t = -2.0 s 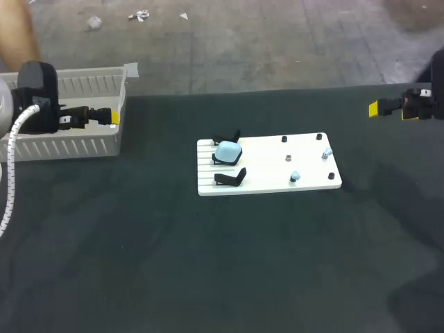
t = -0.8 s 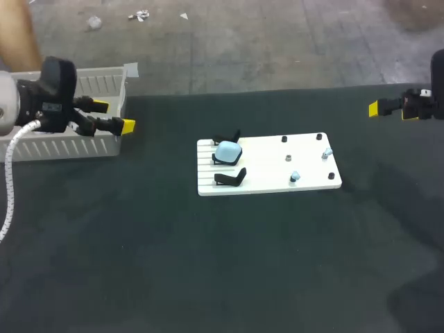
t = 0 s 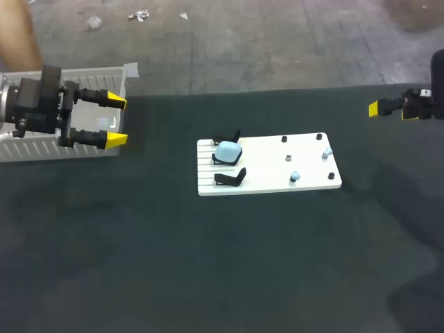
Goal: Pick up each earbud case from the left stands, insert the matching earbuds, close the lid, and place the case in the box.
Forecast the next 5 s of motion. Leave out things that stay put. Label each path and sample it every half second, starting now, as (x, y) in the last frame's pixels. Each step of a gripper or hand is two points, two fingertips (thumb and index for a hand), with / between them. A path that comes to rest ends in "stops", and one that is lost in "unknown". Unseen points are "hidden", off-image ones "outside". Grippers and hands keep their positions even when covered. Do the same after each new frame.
robot's left gripper: (125, 105)/(126, 137) (152, 119)/(153, 149) (187, 127)/(190, 157) (194, 128)/(198, 157) (199, 130)/(203, 159) (210, 133)/(215, 161) (220, 140)/(224, 163) (224, 145)/(227, 162) (226, 149)/(228, 161) stops

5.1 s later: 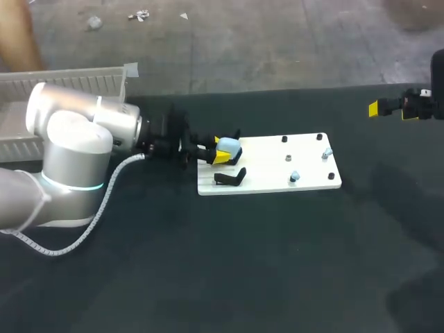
light blue earbud case: (228, 148) (232, 134) (254, 122) (271, 121) (274, 124) (264, 119) (252, 112) (240, 105) stops
robot's left gripper: (228, 149)/(229, 156) (230, 134)/(231, 141) (255, 121)/(256, 129) (273, 122)/(273, 130) (276, 127)/(275, 135) (273, 127)/(272, 135) (256, 116)/(256, 124) (244, 108)/(244, 116) stops
robot's right gripper: (372, 113)/(403, 115) (356, 123)/(387, 124) (306, 140)/(338, 137) (288, 144)/(318, 139) (286, 135)/(317, 132) (289, 129)/(320, 125) (309, 140)/(343, 131) (323, 150)/(360, 138) (327, 157)/(364, 143) (321, 154)/(357, 141) (319, 155)/(355, 141)

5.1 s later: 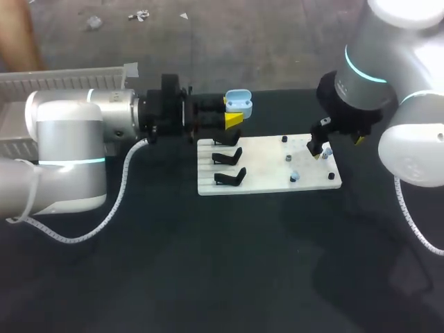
light blue earbud: (327, 152) (327, 152) (327, 152) (327, 152) (327, 152) (327, 152) (327, 152) hidden hidden hidden (315, 123)
robot's right gripper: (318, 156)/(354, 141) (314, 159)/(348, 144) (318, 160)/(343, 149) (322, 160)/(339, 153) (323, 159)/(338, 152) (324, 159)/(336, 154) (325, 159)/(335, 155) (327, 155)/(333, 152) (322, 140)/(328, 137) (314, 131)/(321, 128) (312, 129)/(319, 125)

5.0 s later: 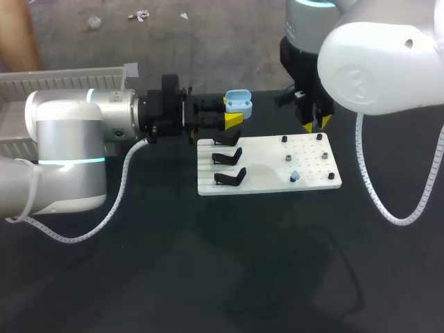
light blue earbud: (315, 123) (306, 121) (296, 120) (291, 119) (273, 98) (256, 93) (246, 93) (243, 95) (243, 96) stops
hand on the left: outside outside outside outside outside outside outside (196, 15)/(192, 25) (201, 16)/(197, 25) (207, 16)/(203, 26) (210, 17)/(207, 26)
robot's right gripper: (312, 129)/(319, 125) (302, 129)/(311, 129) (294, 125)/(302, 128) (289, 123)/(297, 126) (270, 102)/(278, 105) (253, 95)/(261, 98) (245, 96)/(252, 98) (241, 98)/(249, 101) stops

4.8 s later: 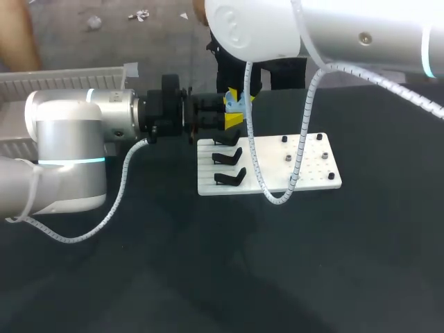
hand on the left: (210, 17)/(207, 26) outside outside outside outside (271, 17)/(264, 28) (276, 16)/(269, 28) (276, 15)/(270, 28) (278, 14)/(271, 27) (285, 13)/(279, 26) (256, 14)/(250, 27)
robot's right gripper: (242, 101)/(249, 103) (242, 103)/(249, 105) (241, 104)/(250, 108) (229, 97)/(259, 106) (248, 121)/(295, 133) (265, 135)/(313, 149) (266, 137)/(312, 154) (279, 156)/(320, 177) (280, 164)/(317, 187) (281, 172)/(312, 192) (287, 175)/(305, 187)

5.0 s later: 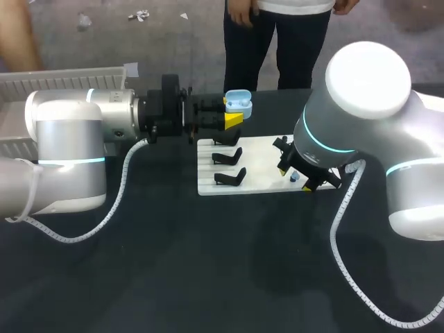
light blue earbud: (295, 176) (295, 176) (295, 176) (295, 176) (294, 172) (294, 168) (287, 157) (271, 132) (254, 115) (237, 102) (233, 99)
hand on the left: (256, 14)/(250, 27) (241, 19)/(237, 31) (241, 21)/(236, 34) (242, 22)/(238, 34) (243, 22)/(238, 34) (243, 22)/(239, 34) (247, 23)/(242, 34) (257, 25)/(250, 36) outside outside outside
hand on the right: (336, 8)/(336, 14) (313, 15)/(312, 25) (322, 11)/(323, 20) (323, 9)/(325, 18) (325, 9)/(326, 17) (327, 8)/(329, 16) outside outside outside outside outside
robot's right gripper: (287, 175)/(305, 187) (288, 176)/(303, 186) (289, 176)/(301, 184) (292, 177)/(300, 182) (292, 178)/(299, 182) (293, 172)/(300, 176) (285, 162)/(294, 164) (269, 138)/(278, 137) (247, 113)/(255, 111) (230, 104)/(238, 102) (228, 103)/(237, 100)

